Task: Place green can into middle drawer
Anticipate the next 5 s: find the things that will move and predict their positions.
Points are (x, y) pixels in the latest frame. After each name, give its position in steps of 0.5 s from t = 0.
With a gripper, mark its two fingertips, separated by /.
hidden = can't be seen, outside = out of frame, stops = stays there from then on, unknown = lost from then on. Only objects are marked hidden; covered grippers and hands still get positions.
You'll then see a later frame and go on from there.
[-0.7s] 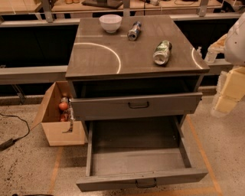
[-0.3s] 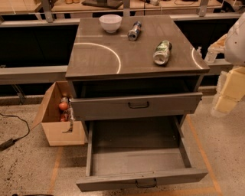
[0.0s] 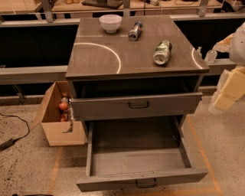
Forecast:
robot gripper: (213, 111)/(215, 47) (202, 97)/(219, 44) (192, 89)/(216, 42) (183, 84)/(208, 42) (173, 79)/(201, 42) (162, 78)/(196, 48) (152, 75)/(190, 51) (143, 71)/(184, 51) (140, 65)/(181, 50) (138, 61)/(178, 50) (137, 59)/(176, 50)

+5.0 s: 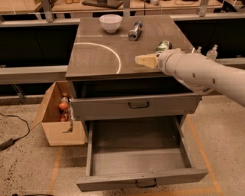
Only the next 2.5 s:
green can: (162, 52) (162, 52) (160, 52) (156, 50) stops
robot gripper: (137, 59)/(176, 50) (137, 60)/(175, 51) (140, 58)/(171, 51) (144, 56)/(166, 51) (148, 57)/(165, 51) (150, 59)/(165, 51)

